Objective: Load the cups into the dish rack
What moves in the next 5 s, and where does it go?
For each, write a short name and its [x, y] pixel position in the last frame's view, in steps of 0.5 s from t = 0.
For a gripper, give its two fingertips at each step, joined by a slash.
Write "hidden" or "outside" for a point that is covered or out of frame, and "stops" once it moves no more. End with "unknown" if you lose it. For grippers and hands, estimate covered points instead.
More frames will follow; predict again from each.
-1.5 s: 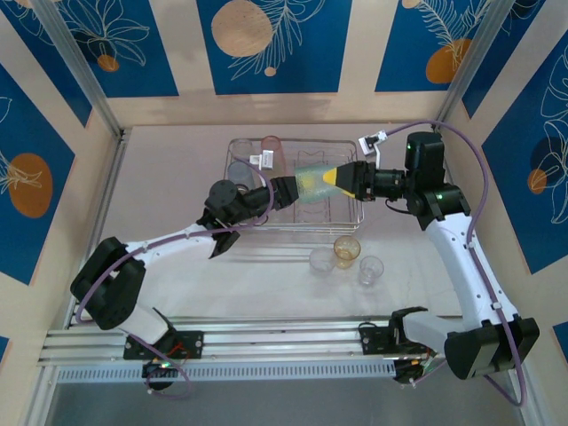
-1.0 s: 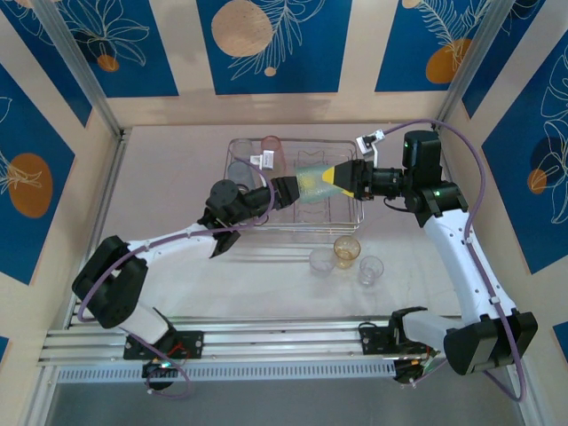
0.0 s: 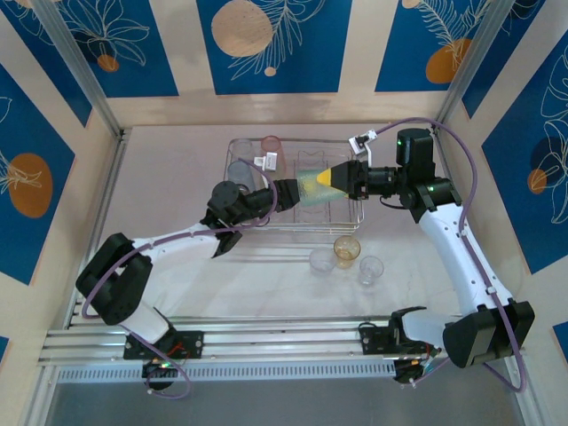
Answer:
teal textured cup: [319, 187] [325, 176] [331, 165] [336, 157] [339, 158] [338, 163] [337, 167] stops
robot's left gripper: [315, 184]/[315, 184] [300, 192]/[313, 191] [233, 193]/[265, 204] [207, 212]/[240, 221] [204, 215]/[238, 223] [206, 218]/[239, 226] [206, 220]/[239, 227] [209, 221]/[242, 229] [209, 222]/[242, 230] [210, 224]/[243, 231] [216, 228]/[247, 235]
robot's right gripper: [319, 180]/[323, 184] [324, 174]/[333, 178] [336, 152]/[354, 153] [327, 153]/[345, 145] [334, 157]/[350, 147] [332, 161]/[348, 151] [329, 163]/[344, 153] [331, 164]/[346, 155] [329, 164]/[346, 154] [325, 164]/[346, 153] [331, 149]/[353, 142]

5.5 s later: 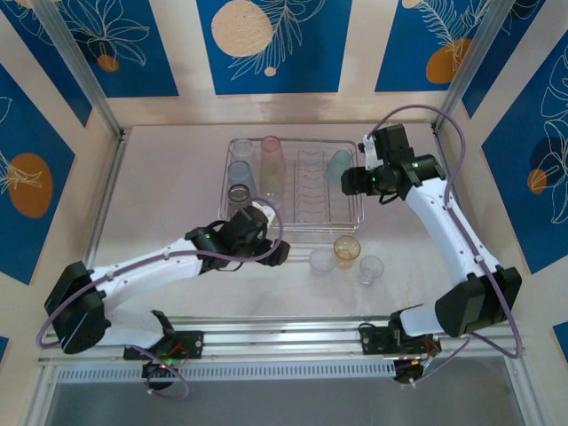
frosted clear cup: [322, 262] [322, 262] [323, 262] [316, 260] [312, 253] [317, 228] [322, 202] [324, 197] [325, 196] [327, 196] [332, 192]
robot's left gripper: [260, 238]/[284, 249] [296, 245]/[318, 255] [304, 254]/[320, 261] [315, 261]/[315, 261] [309, 238]/[310, 238] [320, 198]/[321, 198] [317, 193]/[318, 193] [315, 192]/[315, 192] [315, 192]/[316, 192] [309, 197]/[318, 198] [246, 205]/[276, 211]
robot's right gripper: [348, 184]/[370, 183] [357, 202]/[376, 204] [360, 203]/[378, 206] [360, 201]/[378, 205] [344, 191]/[363, 194] [334, 180]/[344, 183] [323, 189]/[328, 191] [317, 190]/[322, 192] [316, 193]/[318, 195] [319, 191]/[324, 194] [325, 181]/[343, 179]

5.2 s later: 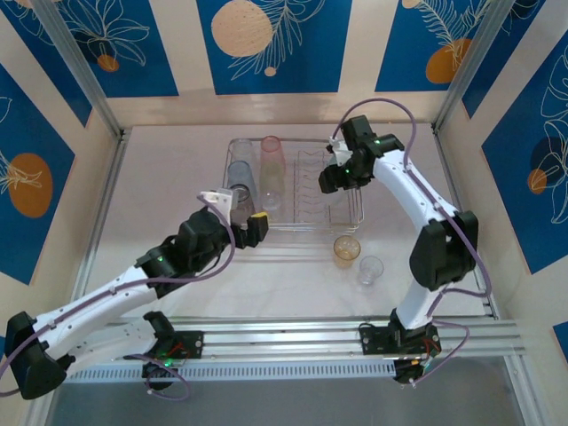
amber cup: [346, 251] [346, 251] [346, 251] [346, 251] [346, 251] [346, 251] [347, 252] [347, 252] [342, 255] [336, 259] [328, 217]
robot's left gripper: [231, 206]/[263, 214] [215, 215]/[248, 223] [215, 216]/[248, 224] [214, 219]/[247, 227] [214, 220]/[247, 227] [215, 222]/[248, 230] [246, 227]/[273, 237] [317, 238]/[338, 247] [330, 249]/[346, 256] [339, 254]/[340, 254] [322, 214]/[323, 214]
robot's right gripper: [327, 187]/[344, 182] [335, 181]/[352, 173] [332, 179]/[348, 170] [330, 181]/[346, 171] [327, 182]/[347, 169] [325, 181]/[346, 170] [342, 175]/[365, 171] [372, 199]/[392, 203] [373, 202]/[392, 206] [374, 202]/[393, 207] [354, 191]/[372, 199]

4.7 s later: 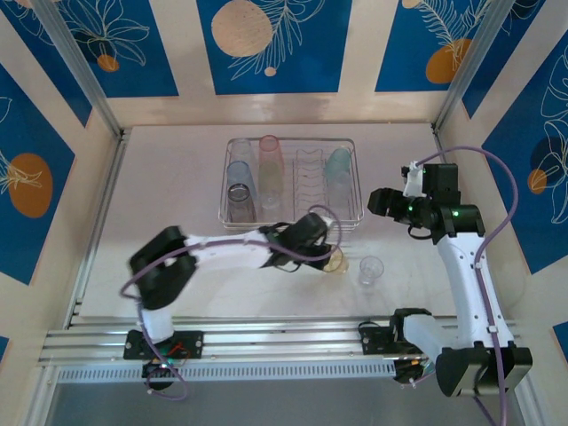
amber cup: [334, 260] [326, 210] [321, 200] [319, 202] [319, 203] [318, 204] [317, 205] [316, 208] [314, 208] stops
robot's left gripper: [326, 255]/[327, 255] [320, 199]/[321, 199] [318, 197]/[319, 197] [315, 199]/[316, 200] [315, 200]/[316, 200] [315, 201]/[316, 201] [313, 199]/[314, 199] [312, 202]/[312, 202] [310, 199]/[310, 199] stops
robot's right gripper: [373, 201]/[394, 207] [336, 192]/[349, 198] [322, 191]/[334, 197] [324, 191]/[339, 197] [323, 193]/[336, 199] [313, 197]/[321, 201] [313, 196]/[318, 200] [311, 202]/[316, 206] [310, 209]/[313, 214] [313, 204]/[316, 210] [311, 199]/[315, 205]

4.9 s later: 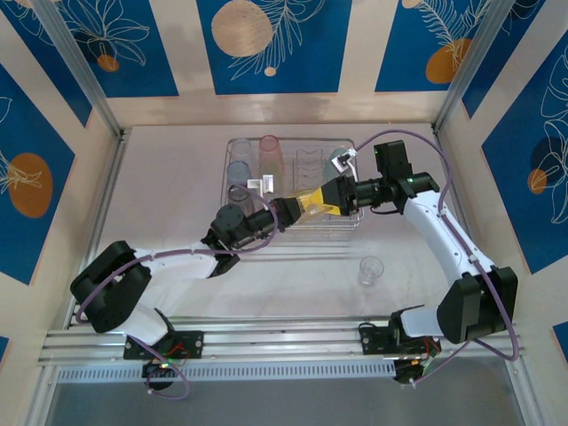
amber cup: [311, 205] [311, 205] [311, 205] [312, 204] [317, 199] [322, 194] [339, 203] stops
robot's left gripper: [308, 198]/[309, 198] [308, 199]/[309, 199] [308, 199]/[309, 199] [308, 199]/[309, 199] [307, 199]/[310, 199] [281, 208]/[299, 207] [244, 208]/[272, 212] [233, 215]/[262, 218] [228, 216]/[257, 220] stops
robot's right gripper: [311, 200]/[315, 206] [310, 198]/[314, 204] [309, 198]/[313, 205] [309, 196]/[312, 202] [310, 197]/[312, 203] [322, 185]/[331, 190] [339, 198]/[357, 200] [337, 194]/[355, 191] [336, 197]/[354, 191] [332, 190]/[349, 185] [330, 189]/[348, 184]

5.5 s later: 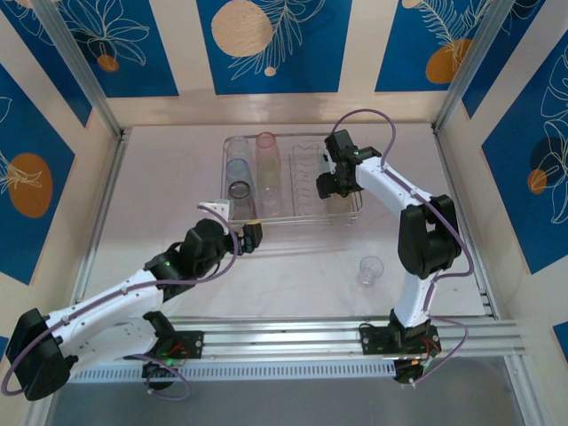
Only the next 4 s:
teal textured cup: [334, 156] [334, 156] [334, 156] [334, 156] [334, 156] [334, 160] [336, 172] [342, 184] [343, 186]
frosted clear cup: [335, 179] [335, 179] [335, 179] [335, 179] [335, 179] [334, 183] [334, 197] [340, 209] [342, 211]
amber cup: [340, 202] [341, 203] [341, 204] [342, 205] [342, 205] [339, 209] [335, 223] [340, 236] [341, 238]
wire dish rack: [290, 180] [290, 180] [290, 180] [290, 180] [290, 180] [289, 182] [286, 191] [292, 201] [294, 203]
pink cup: [267, 152] [267, 152] [267, 152] [267, 152] [267, 152] [267, 153] [269, 160] [274, 170] [275, 172]
pale yellow cup: [269, 176] [269, 176] [269, 176] [269, 176] [269, 176] [267, 177] [266, 183] [270, 194] [271, 196]
small clear glass: [271, 202] [271, 202] [271, 202] [271, 202] [271, 202] [268, 203] [263, 210] [267, 220] [268, 222]
clear tumbler: [239, 154] [239, 154] [239, 154] [239, 154] [239, 154] [239, 154] [242, 158] [246, 166] [247, 168]
blue cup: [240, 177] [240, 177] [240, 177] [240, 177] [240, 177] [238, 178] [236, 182] [240, 191] [241, 193]
smoky grey cup: [241, 201] [241, 201] [241, 201] [241, 201] [241, 201] [239, 201] [234, 205] [236, 215] [237, 217]
robot's right gripper: [325, 192]/[347, 186] [330, 196]/[348, 193] [352, 188]/[366, 188] [353, 193]/[363, 193] [357, 193]/[361, 193] [358, 195]/[358, 195] [353, 215]/[353, 215] [359, 231]/[370, 231] [344, 182]/[366, 183]

